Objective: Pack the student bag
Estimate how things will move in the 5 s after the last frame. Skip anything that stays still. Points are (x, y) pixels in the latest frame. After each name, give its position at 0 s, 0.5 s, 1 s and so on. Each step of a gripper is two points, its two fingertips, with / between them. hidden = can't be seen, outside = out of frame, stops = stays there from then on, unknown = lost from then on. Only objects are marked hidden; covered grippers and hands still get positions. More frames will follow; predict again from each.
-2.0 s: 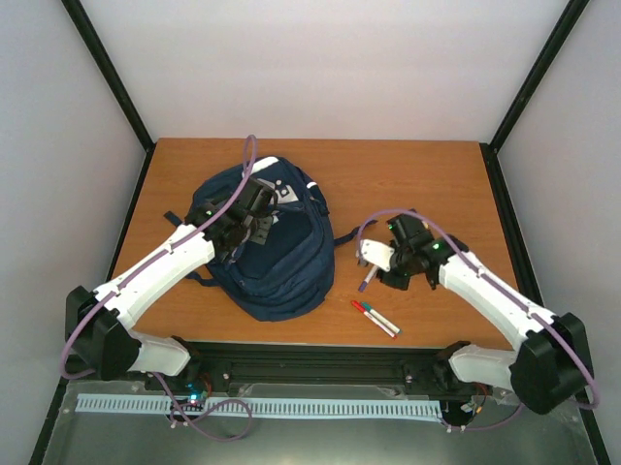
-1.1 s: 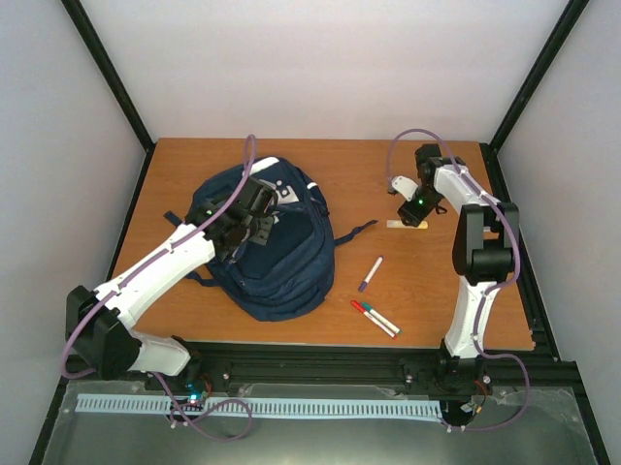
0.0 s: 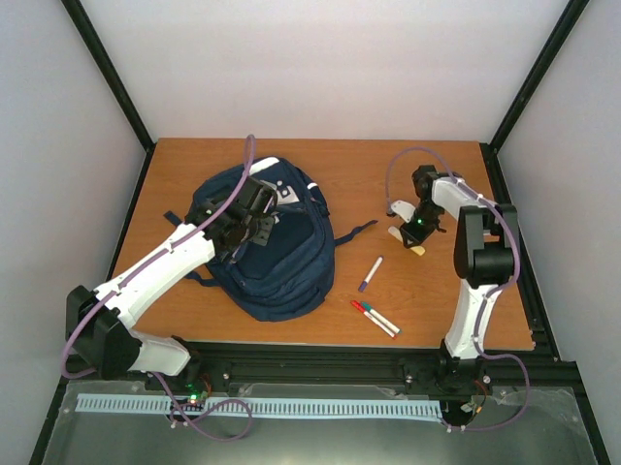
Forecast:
yellow highlighter: (407, 240) (353, 232) hidden hidden (269, 232) stops
robot's right gripper: (406, 246)/(410, 242) (358, 238)/(361, 231) (306, 251)/(305, 243) (280, 242)/(276, 233) (283, 248)/(278, 234) (316, 269)/(316, 250) (366, 293)/(370, 272) (370, 297)/(376, 276) (375, 304)/(381, 285) (384, 321)/(389, 302) (388, 319)/(392, 302)

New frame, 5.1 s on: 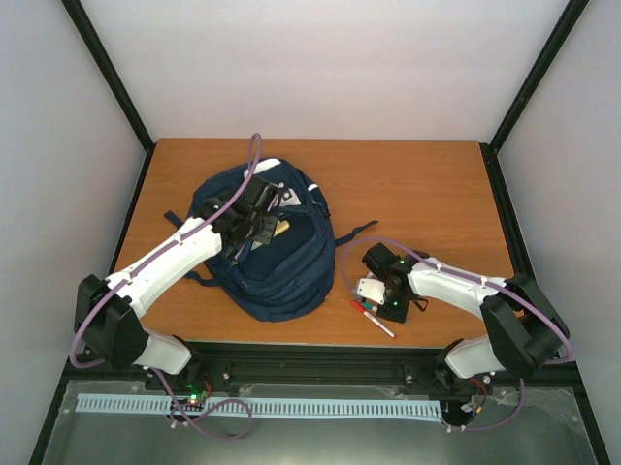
green-capped marker: (383, 313) (383, 307) (380, 294) (374, 277) hidden (290, 241) (279, 239) stops
robot's right gripper: (388, 318)/(392, 303) (387, 309)/(388, 306) (388, 302)/(389, 300) (357, 257)/(358, 254) (314, 244)/(313, 241) (293, 233)/(292, 230) (294, 240)/(291, 232) (320, 259)/(319, 248) (365, 316)/(363, 298) (376, 333)/(373, 315) (386, 321)/(385, 307)

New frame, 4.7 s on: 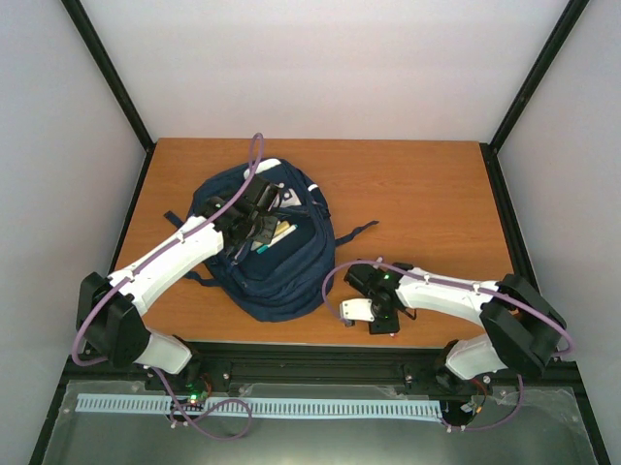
red-capped marker: (372, 318) (379, 306) (378, 305) hidden hidden hidden hidden hidden (273, 250) stops
robot's right gripper: (379, 330)/(377, 312) (395, 311)/(395, 302) (382, 309)/(383, 296) (377, 309)/(378, 304) (365, 310)/(365, 308) (326, 272)/(325, 270) (309, 249)/(308, 247) (296, 244)/(293, 239) (298, 247)/(294, 236) (306, 252)/(304, 238) (352, 254)/(356, 237)

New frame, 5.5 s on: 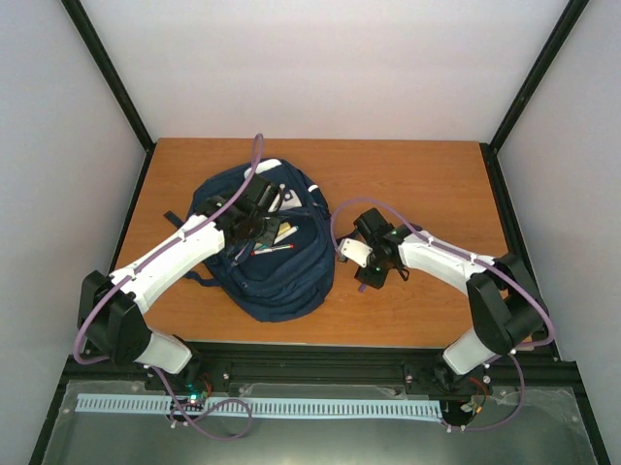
purple-capped marker: (371, 274) (372, 275) (380, 285) (385, 290) (386, 292) (386, 291) (385, 288) (382, 283) (382, 283) (382, 285) (368, 279)
robot's right gripper: (363, 282)/(369, 266) (365, 282)/(373, 266) (370, 296)/(378, 279) (378, 303)/(387, 287) (380, 289)/(385, 269) (386, 300)/(387, 285) (385, 291)/(386, 285) (381, 288)/(384, 278) (371, 285)/(374, 278) (374, 284)/(375, 281) (346, 276)/(346, 273)

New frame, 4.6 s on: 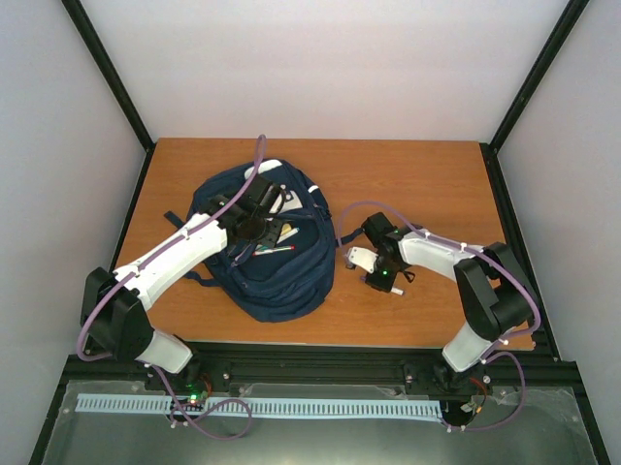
navy blue backpack: (264, 239) (264, 239) (264, 239) (264, 239) (264, 239) (265, 238) (266, 238) (267, 238) (267, 238) (300, 240) (329, 241)
purple-capped marker: (382, 286) (368, 279) hidden hidden (284, 246) hidden hidden hidden hidden hidden hidden
robot's left gripper: (265, 229)/(270, 231) (265, 230)/(270, 232) (267, 231)/(272, 233) (267, 231)/(272, 233) (268, 232)/(273, 234) (280, 247)/(287, 251) (261, 225)/(292, 235) (203, 215)/(235, 202) (211, 230)/(236, 215) (264, 212)/(288, 205) (263, 225)/(287, 222)
robot's right gripper: (374, 284)/(374, 282) (335, 273)/(335, 270) (298, 265)/(297, 262) (291, 255)/(285, 245) (314, 258)/(312, 232) (343, 245)/(356, 219) (337, 253)/(348, 228) (335, 257)/(345, 233) (335, 257)/(344, 233) (335, 260)/(343, 236) (335, 261)/(343, 239)

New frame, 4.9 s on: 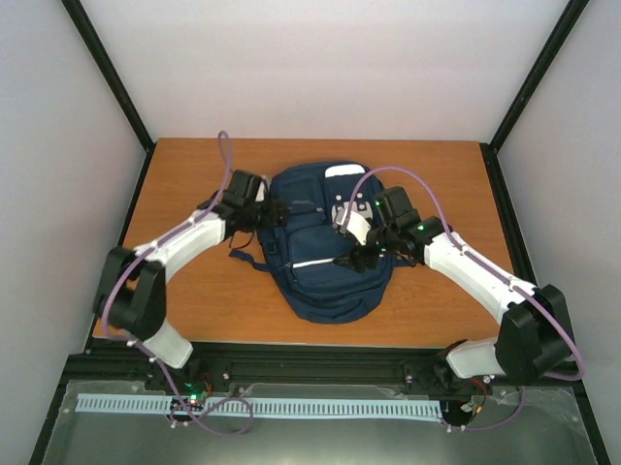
robot's left gripper: (266, 220)/(290, 216) (265, 250)/(286, 253) (275, 260)/(293, 268) (264, 260)/(283, 268) (274, 267)/(288, 275) (290, 276)/(290, 276) (277, 282)/(283, 286) (269, 271)/(285, 280) (286, 272)/(290, 276) (285, 281)/(285, 281) (273, 272)/(288, 284)

